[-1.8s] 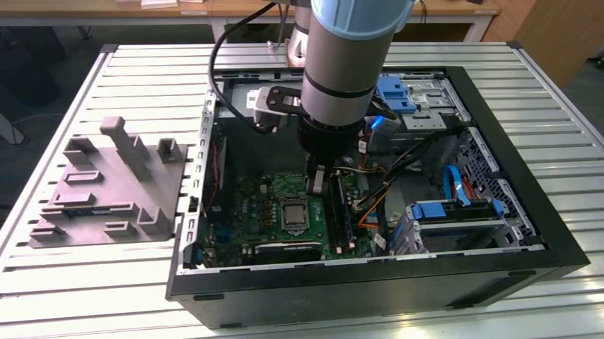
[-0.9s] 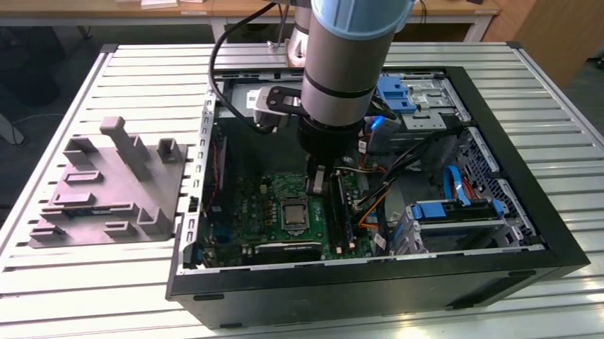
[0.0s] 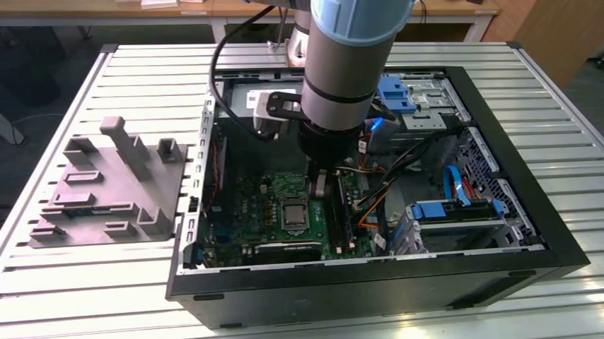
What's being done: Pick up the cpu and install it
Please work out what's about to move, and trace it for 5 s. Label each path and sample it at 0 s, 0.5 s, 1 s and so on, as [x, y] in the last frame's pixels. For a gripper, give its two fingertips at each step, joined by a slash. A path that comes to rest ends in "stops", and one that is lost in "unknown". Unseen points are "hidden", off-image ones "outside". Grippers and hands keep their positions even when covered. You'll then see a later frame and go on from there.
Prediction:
gripper: [317, 195]/[317, 195] [317, 196]/[317, 197] [316, 199]/[317, 199] [317, 201]/[317, 201] [317, 203]/[317, 203] [317, 205]/[317, 206] [317, 209]/[317, 209] [317, 211]/[317, 212] [318, 214]/[318, 215] [318, 217]/[318, 217] [318, 219]/[318, 220]

